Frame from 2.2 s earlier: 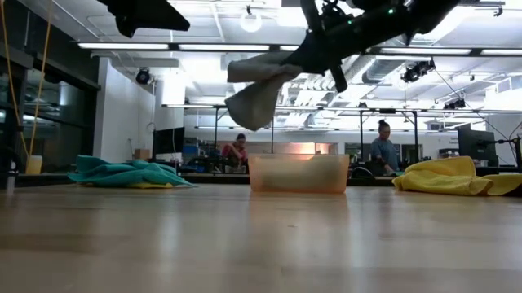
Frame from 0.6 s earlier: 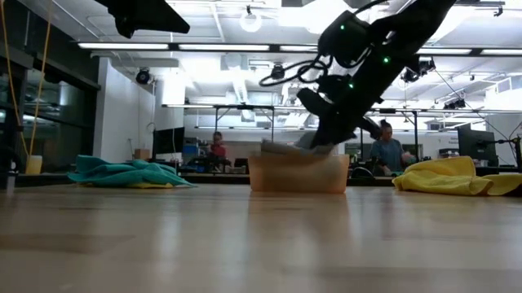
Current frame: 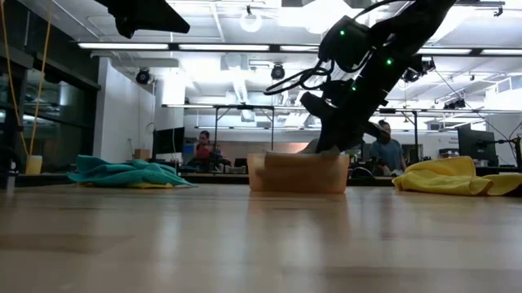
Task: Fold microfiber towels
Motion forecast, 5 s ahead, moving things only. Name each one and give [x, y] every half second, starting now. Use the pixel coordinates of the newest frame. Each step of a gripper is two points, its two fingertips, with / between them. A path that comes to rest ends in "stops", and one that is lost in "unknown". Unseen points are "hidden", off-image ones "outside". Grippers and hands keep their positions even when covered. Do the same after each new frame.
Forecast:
yellow microfiber towel: [454, 178] [454, 178] [454, 178] [454, 178] [454, 178] [454, 178] [454, 178] [454, 178] [454, 178] [454, 179] [440, 185]
robot's left gripper: [189, 30]/[189, 30] [189, 30]/[189, 30] [189, 29]/[189, 29] [189, 29]/[189, 29] [188, 33]/[188, 33] [186, 38]/[186, 38] stops
robot's right gripper: [316, 156]/[321, 158] [326, 132]/[338, 137] [314, 139]/[315, 139] [313, 171]/[313, 172] [329, 105]/[329, 105] [387, 133]/[387, 133] [443, 143]/[448, 139] [460, 167]/[463, 157] [463, 169]/[465, 162] [473, 150]/[473, 150] [397, 66]/[397, 66]

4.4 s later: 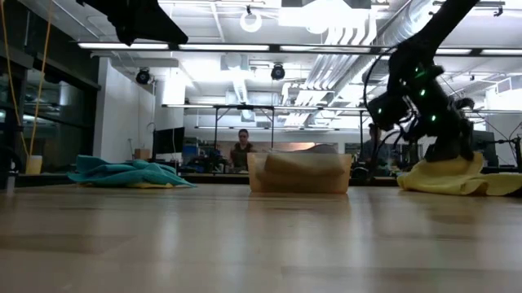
yellow microfiber towel: [457, 177] [443, 184] [428, 190] [414, 197] [416, 197] [418, 198] [419, 193] [420, 188] [421, 185] [420, 188] [418, 193]
robot's left gripper: [187, 42]/[187, 42] [187, 42]/[187, 42] [188, 41]/[188, 41] [227, 84]/[227, 84] [293, 116]/[293, 115] [315, 91]/[316, 87] [370, 132]/[370, 131] [345, 143]/[346, 165] [358, 109]/[362, 130] [343, 114]/[347, 136] [300, 108]/[300, 109]
robot's right gripper: [473, 159]/[473, 159] [410, 91]/[410, 91] [448, 43]/[448, 43] [462, 191]/[462, 191] [504, 239]/[502, 239] [493, 125]/[460, 114] outside/[509, 148] [496, 154]/[484, 138] [487, 149]/[477, 134] [461, 130]/[458, 118] [452, 133]/[451, 121]

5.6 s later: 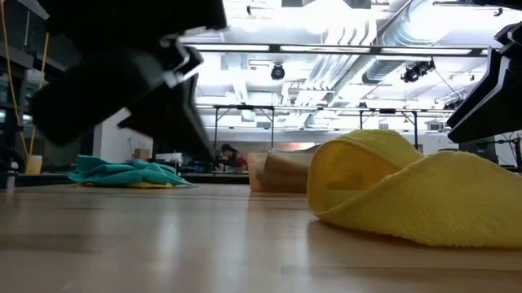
robot's left gripper: [214, 158]/[214, 159] [215, 152]/[214, 158] [340, 101]/[334, 121] [370, 122]/[361, 159] [405, 110]/[391, 157] [420, 118]/[399, 167] [450, 77]/[426, 136] [420, 115]/[397, 164] [394, 136]/[371, 178] [428, 108]/[402, 159] [445, 87]/[423, 138]
robot's right gripper: [450, 136]/[449, 124] [451, 139]/[451, 127] [489, 143]/[487, 129] outside [518, 119]/[520, 108] [513, 118]/[515, 108] [512, 118]/[514, 107] [512, 117]/[514, 107] [513, 119]/[515, 109] [511, 118]/[513, 108] [508, 116]/[510, 107]

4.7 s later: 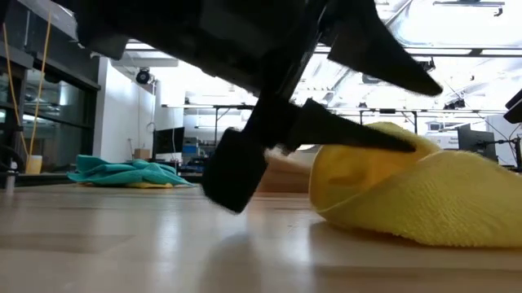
robot's left gripper: [436, 94]/[413, 146] [454, 79]/[431, 133] [480, 66]/[448, 131] [456, 75]/[431, 131] [399, 144]/[370, 189] [435, 109]/[408, 159] [443, 98]/[417, 150] [438, 102]/[417, 150] [451, 89]/[434, 133] [447, 108]/[445, 112] [423, 113]/[420, 123]

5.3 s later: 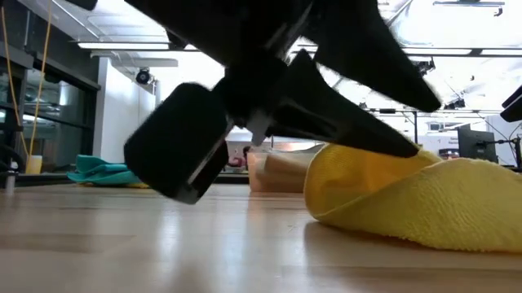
yellow microfiber towel: [416, 194] [416, 194] [416, 192] [418, 189] [418, 188] [419, 185] [421, 184] [423, 182] [423, 181] [424, 179] [423, 186]
robot's left gripper: [428, 112]/[410, 149] [413, 122]/[391, 164] [446, 101]/[422, 150] [431, 114]/[411, 155] [427, 118]/[403, 158] [436, 106]/[417, 139] [442, 88]/[424, 122] [418, 94]/[408, 120] [434, 77]/[422, 109] [435, 91]/[430, 106] [353, 107]/[353, 107]

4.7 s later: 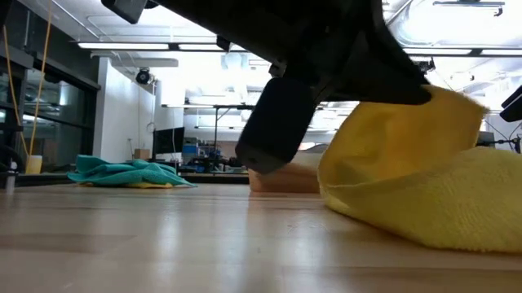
yellow microfiber towel: [424, 177] [410, 175] [361, 192] [321, 197] [288, 192] [261, 188] [261, 195] [276, 195] [307, 199] [332, 203] [349, 206]
robot's left gripper: [426, 95]/[425, 97] [303, 113]/[303, 113] [222, 149]/[222, 149] [170, 155]/[170, 156] [141, 113]/[138, 129] [126, 114]/[124, 134] [123, 133]/[121, 151] [128, 135]/[126, 152] [140, 125]/[139, 143] [160, 96]/[161, 113] [163, 65]/[169, 78]
robot's right gripper: [504, 114]/[506, 106] [503, 114]/[505, 106] [491, 118]/[495, 109] [475, 125]/[483, 116] [462, 133]/[472, 124] [436, 160]/[440, 146] [419, 169]/[421, 155] [420, 219]/[422, 205] [496, 224]/[486, 207] outside outside

